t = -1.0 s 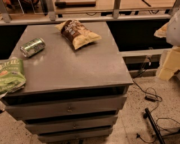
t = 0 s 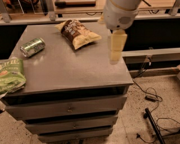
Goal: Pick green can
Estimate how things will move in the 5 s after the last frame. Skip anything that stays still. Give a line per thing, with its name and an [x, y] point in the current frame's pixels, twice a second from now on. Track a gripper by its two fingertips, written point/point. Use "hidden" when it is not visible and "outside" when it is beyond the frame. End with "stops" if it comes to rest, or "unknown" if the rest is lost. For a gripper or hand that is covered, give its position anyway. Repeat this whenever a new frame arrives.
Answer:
robot gripper: [114, 63]/[98, 22] [95, 63]/[75, 22] [83, 59]/[60, 21] [75, 53]/[48, 19] [65, 48]/[37, 19] [54, 49]/[26, 22] [49, 51]/[22, 27] [46, 54]/[21, 33] [43, 57]/[21, 38] [43, 54]/[25, 40] [42, 52]/[30, 41]

